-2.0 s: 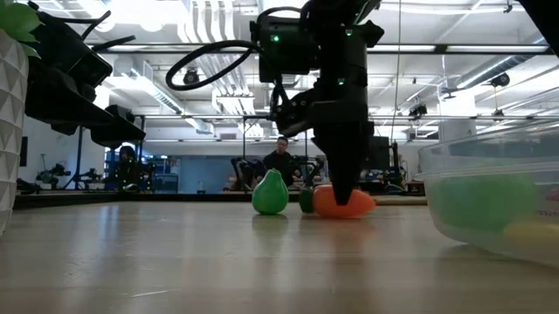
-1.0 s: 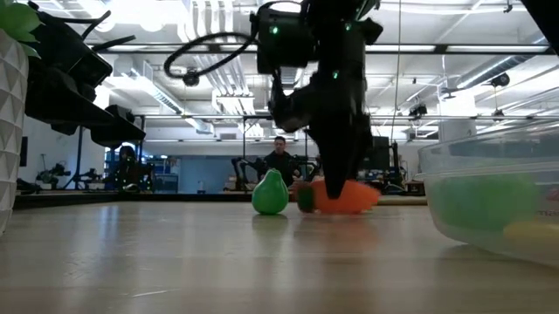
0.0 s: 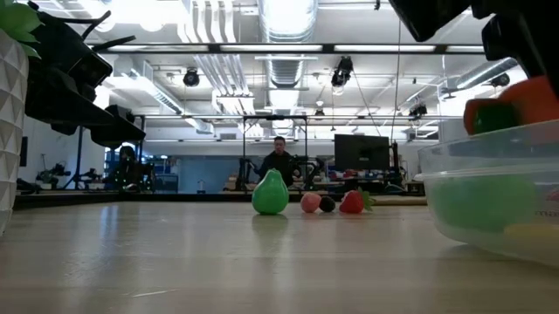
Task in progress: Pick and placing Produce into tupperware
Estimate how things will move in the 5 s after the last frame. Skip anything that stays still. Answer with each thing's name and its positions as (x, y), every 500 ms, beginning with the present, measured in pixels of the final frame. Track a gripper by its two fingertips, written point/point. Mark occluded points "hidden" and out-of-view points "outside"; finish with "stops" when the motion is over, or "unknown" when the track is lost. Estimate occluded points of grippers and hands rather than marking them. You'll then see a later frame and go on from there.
orange toy carrot: (527, 113) (556, 199) stops
red toy strawberry: (355, 202) (355, 202) (355, 202) (355, 202) (355, 202) (355, 202) (355, 202) (355, 202) (389, 111) hidden hidden
robot's right gripper: outside (495, 81)/(498, 102) (377, 120)/(368, 123) (366, 157)/(354, 159) (353, 186)/(340, 184) (356, 198)/(344, 193) (366, 208)/(354, 202) (359, 208)/(354, 204) (375, 124)/(374, 128) outside outside

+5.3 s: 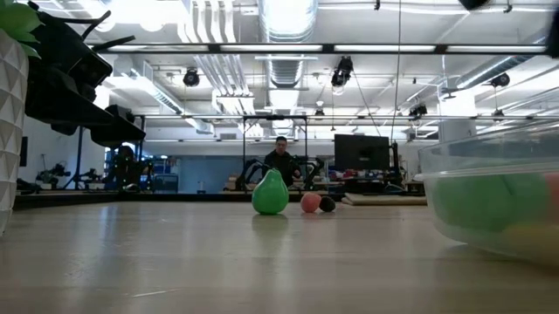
dark toy blackberry: (327, 204) (327, 204) (327, 204) (327, 204) (327, 204) (327, 204) (327, 204) (327, 204) (329, 204) (352, 166) (380, 118)
robot's right gripper: outside (354, 88)/(359, 103) (330, 146)/(334, 152) (330, 169)/(322, 169) (338, 193)/(328, 191) (330, 197)/(320, 194) (333, 204)/(324, 200) (332, 208)/(324, 204) (325, 207)/(321, 205) (339, 207)/(336, 205) (376, 121)/(374, 125)

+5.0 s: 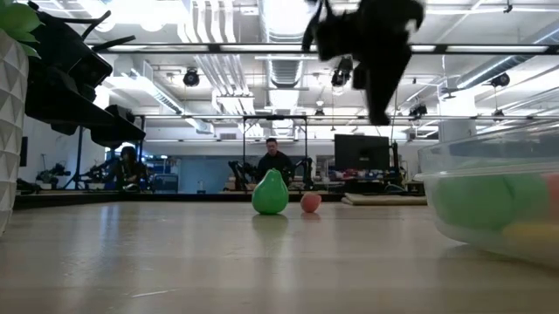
dark toy blackberry: (380, 118) (501, 92) hidden hidden hidden hidden hidden hidden hidden hidden hidden
small pink toy fruit: (311, 202) (311, 202) (311, 202) (311, 202) (311, 202) (311, 202) (310, 202) (320, 171) (333, 131) (346, 92) hidden
robot's right gripper: (376, 121)/(374, 125) (517, 102)/(514, 112) outside (425, 102)/(437, 118) (329, 156)/(334, 158) (319, 175)/(314, 174) (320, 203)/(315, 200) (309, 204)/(305, 201) (309, 204)/(308, 203) (341, 96)/(341, 101) (492, 53)/(489, 66)

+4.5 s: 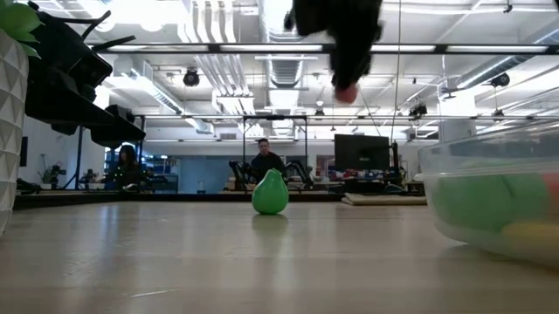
robot's right gripper: (341, 96)/(341, 101) (492, 53)/(489, 66) outside outside (304, 85)/(324, 97) (281, 147)/(300, 155) (274, 178)/(288, 178) (274, 176)/(276, 174) (270, 190)/(276, 188) (270, 199)/(279, 195) (268, 200)/(276, 196)

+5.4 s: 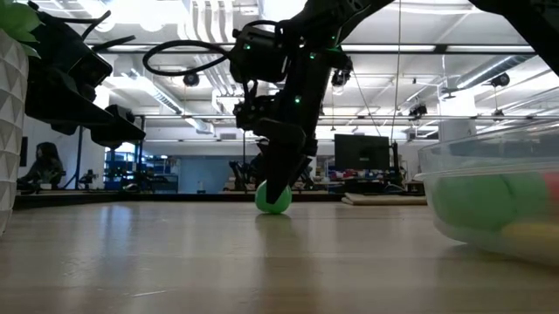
green toy pear: (273, 194) (277, 136) (417, 31) (535, 13) hidden hidden hidden hidden hidden hidden hidden
robot's right gripper: (271, 202)/(278, 199) (273, 144)/(280, 147) outside/(404, 18) outside outside (367, 21)/(405, 42) outside outside outside outside/(391, 21) outside/(426, 31)

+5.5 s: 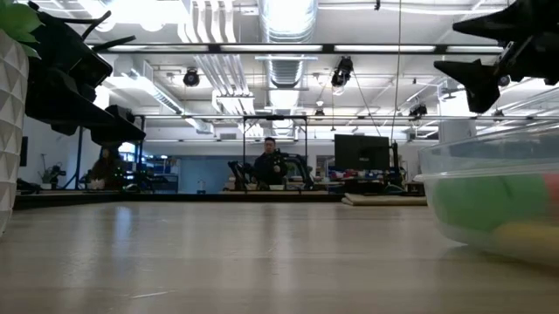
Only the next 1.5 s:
robot's right gripper: (449, 31)/(433, 64) (445, 79)/(433, 103) stops

